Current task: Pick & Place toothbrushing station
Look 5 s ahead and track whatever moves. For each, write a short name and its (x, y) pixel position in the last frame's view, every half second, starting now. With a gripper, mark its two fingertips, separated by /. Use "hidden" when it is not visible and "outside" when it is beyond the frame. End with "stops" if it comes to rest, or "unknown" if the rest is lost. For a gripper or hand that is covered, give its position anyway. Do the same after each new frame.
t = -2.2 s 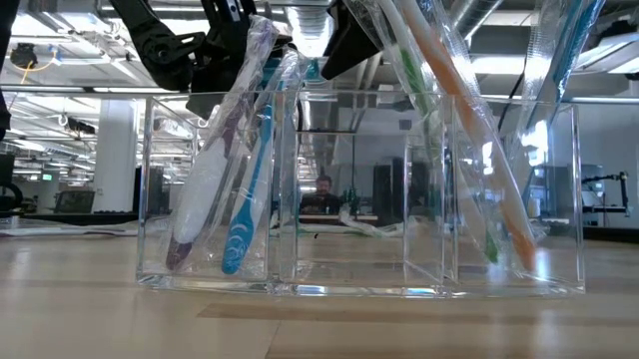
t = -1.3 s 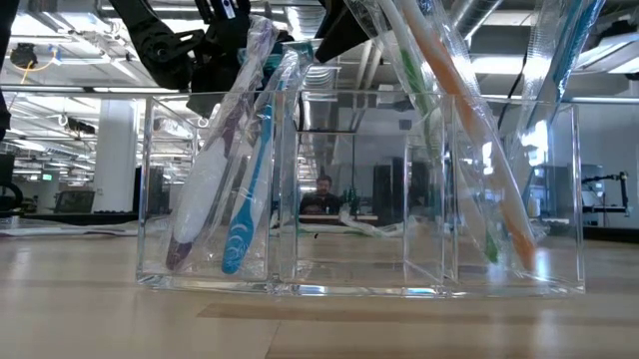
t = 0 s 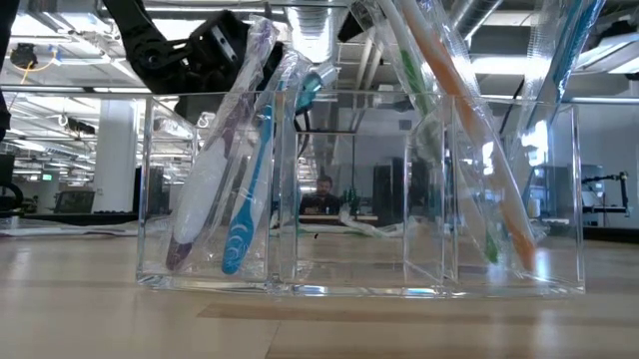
blue mouthwash bottle with white cap: (304, 94) (313, 88) (321, 98) (317, 68) (313, 45) (315, 29) (347, 55) (351, 56) (355, 58) (358, 59) (360, 67)
robot's left gripper: (309, 103)/(304, 93) (321, 100)/(314, 91) (335, 111)/(325, 102) (333, 86)/(321, 77) (333, 56)/(318, 45) (343, 37)/(327, 25) (378, 60)/(361, 47) (386, 65)/(366, 49) (390, 62)/(366, 42) (399, 67)/(376, 47) (401, 81)/(379, 61)
robot's right gripper: (350, 42)/(342, 47) (353, 20)/(346, 24) (352, 18)/(346, 22) (352, 18)/(346, 22) (352, 18)/(346, 22) (352, 18)/(346, 22) (357, 22)/(350, 27) stops

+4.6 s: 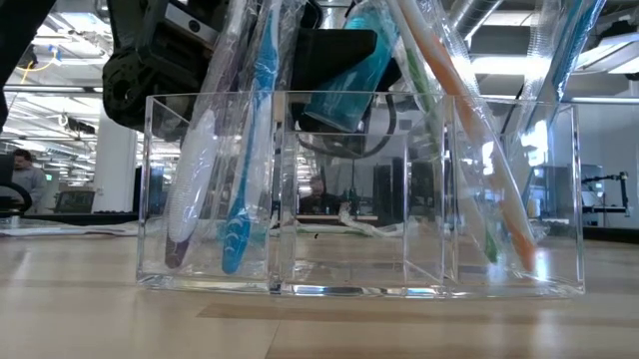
blue mouthwash bottle with white cap: (357, 58) (360, 70) (357, 68) (347, 138) (335, 175) (329, 182) stops
robot's left gripper: (398, 66)/(376, 46) (400, 82)/(379, 62) (398, 78)/(375, 57) (398, 77)/(372, 54) (401, 82)/(369, 53) (400, 36)/(369, 4) (339, 70)/(318, 47) (259, 156)/(258, 143) (226, 197)/(227, 190) (209, 214)/(212, 210) (204, 218)/(209, 214)

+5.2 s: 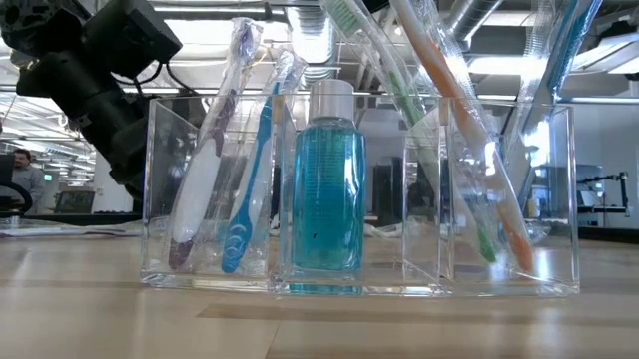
blue mouthwash bottle with white cap: (236, 233) (232, 233) (226, 233) (236, 181) (267, 120) (286, 95) (300, 88) (313, 80) (313, 77) (315, 67) (313, 65)
robot's left gripper: (201, 224)/(206, 221) (203, 240)/(208, 241) (204, 241)/(205, 243) (214, 207)/(214, 207) (246, 124)/(248, 117) (280, 96)/(283, 87) (292, 104)/(294, 93) (292, 94)/(293, 82) (291, 89)/(292, 76) (292, 74)/(291, 60) (290, 77)/(290, 62)
robot's right gripper: (356, 22)/(350, 26) (356, 22)/(350, 26) (356, 22)/(350, 27) (356, 22)/(350, 27) (336, 23)/(331, 26) (314, 45)/(311, 43) (309, 45)/(305, 40) (314, 53)/(307, 44) (313, 58)/(306, 47) (303, 84)/(295, 72) (295, 91)/(287, 78)

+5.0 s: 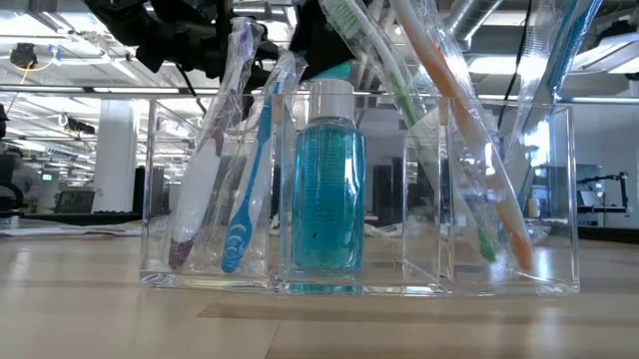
blue mouthwash bottle with white cap: (313, 65) (315, 65) (320, 66) (325, 67) (324, 63) (315, 41) (336, 15) (359, 14) (371, 28) (382, 42) (372, 53)
robot's left gripper: (290, 77)/(290, 62) (289, 80)/(289, 66) (290, 83)/(290, 67) (292, 84)/(291, 66) (282, 60)/(279, 43) (251, 79)/(248, 64) (247, 72)/(243, 58) (247, 69)/(244, 55) (248, 66)/(245, 53) (245, 72)/(242, 59) (241, 76)/(237, 62)
robot's right gripper: (295, 91)/(287, 78) (292, 87)/(287, 80) (293, 88)/(290, 82) (298, 92)/(295, 87) (296, 93)/(294, 90) (266, 71)/(264, 72) outside outside (353, 14)/(346, 25) (354, 10)/(343, 23) (363, 8)/(350, 23)

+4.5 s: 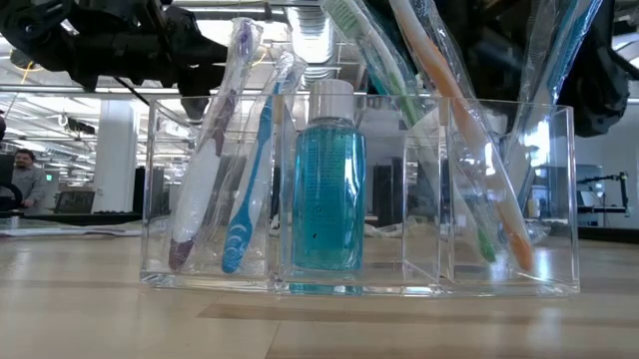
blue mouthwash bottle with white cap: (382, 42) (372, 53) (362, 63) (356, 62) (357, 43) (365, 25) (362, 30) (356, 41) (349, 52) (351, 50) (353, 47)
robot's right gripper: (354, 10)/(343, 23) (363, 8)/(350, 23) (343, 31)/(332, 44) (328, 33)/(315, 49) outside/(312, 15) outside/(319, 9) outside/(319, 12) outside/(303, 17) (318, 12)/(301, 33) (319, 11)/(301, 33) outside/(301, 21)

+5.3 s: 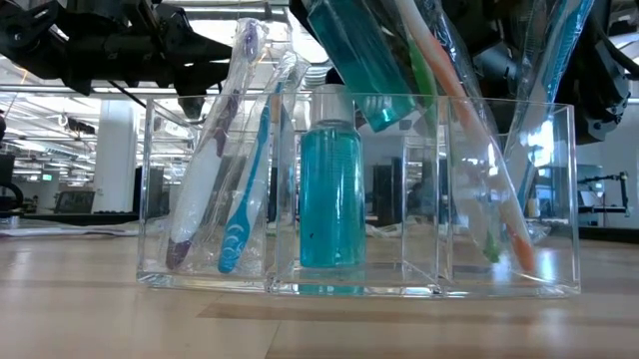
blue mouthwash bottle with white cap: (354, 46) (359, 111) (364, 177) (365, 194) stops
robot's right gripper: outside/(302, 22) outside/(299, 30) (320, 10)/(296, 38) (324, 13)/(302, 38) (354, 46)/(343, 62) (354, 121)/(355, 126) (352, 164)/(352, 165) (335, 192)/(335, 192) (354, 194)/(354, 194) (350, 198)/(359, 200) (343, 215)/(355, 218)

